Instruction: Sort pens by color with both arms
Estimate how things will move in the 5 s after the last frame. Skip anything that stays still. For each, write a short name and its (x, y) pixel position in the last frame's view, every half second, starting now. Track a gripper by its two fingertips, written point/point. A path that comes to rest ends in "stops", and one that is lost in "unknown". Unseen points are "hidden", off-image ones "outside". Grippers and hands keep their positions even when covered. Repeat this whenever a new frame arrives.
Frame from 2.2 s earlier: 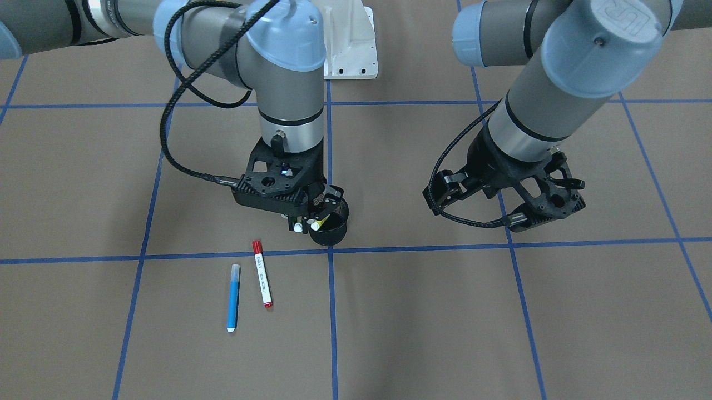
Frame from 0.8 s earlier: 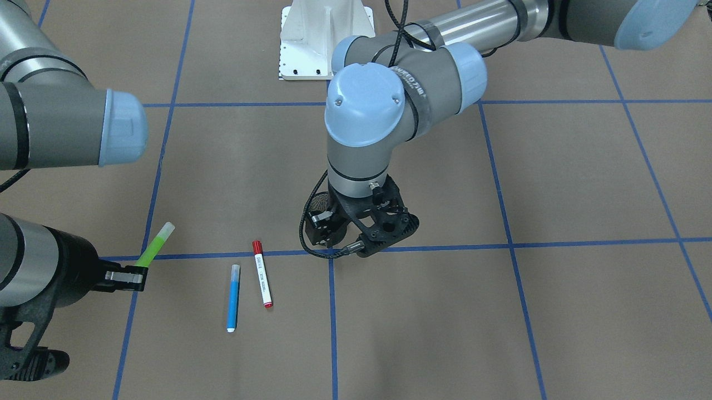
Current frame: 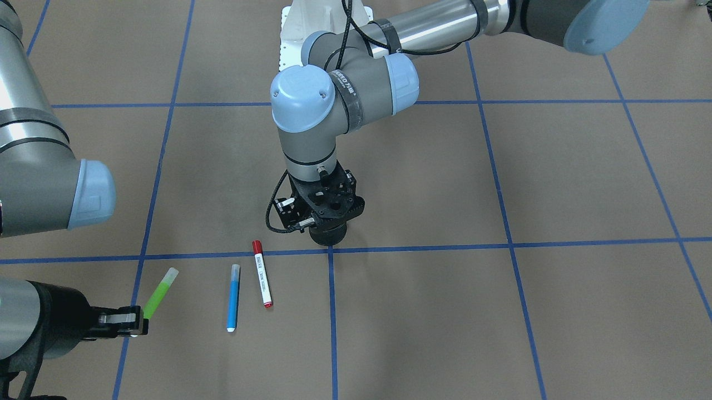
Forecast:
green pen: (158, 297) (157, 297) (156, 297) (183, 289) (216, 279) (247, 270) (259, 272) (271, 275) (282, 277) (288, 282) (293, 286)
yellow pen: hidden hidden hidden hidden hidden (329, 222) (348, 209) (367, 195) (384, 186) (386, 213) (388, 241)
robot's left gripper: (338, 213)/(301, 229) (333, 218)/(309, 229) (334, 222)/(314, 232) (327, 226)/(320, 229) (328, 226)/(320, 230) (331, 218)/(323, 221) (347, 192)/(338, 195) (358, 170)/(348, 172) (402, 181)/(392, 183) (427, 190)/(416, 192) (420, 215)/(409, 217)
robot's right gripper: (146, 327)/(135, 328) (149, 328)/(138, 329) (147, 324)/(136, 326) (162, 319)/(151, 321) (211, 307)/(201, 309) (250, 293)/(240, 296) (256, 290)/(246, 292) (272, 287)/(263, 289) (283, 282)/(274, 284) (291, 280)/(280, 282) (301, 279)/(260, 279)

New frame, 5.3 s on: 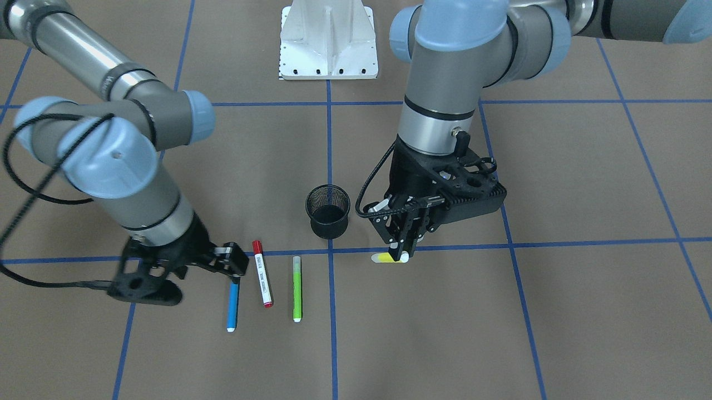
yellow pen: (389, 258) (371, 274) (352, 290) (339, 300) (342, 293) (345, 286) stops
robot's left gripper: (405, 254)/(395, 257) (373, 288)/(364, 290) (351, 285)/(343, 288) (351, 281)/(342, 283) (353, 268)/(316, 275) (358, 253)/(310, 256) (442, 212)/(394, 218) (550, 198)/(497, 203) (644, 220)/(588, 220) (699, 224)/(643, 219) outside/(682, 217)
robot's right gripper: (236, 280)/(187, 276) (125, 273)/(76, 259) (112, 235)/(64, 225) (98, 232)/(46, 225) (97, 232)/(44, 224) (97, 232)/(45, 225) (93, 222)/(40, 219) outside outside outside outside

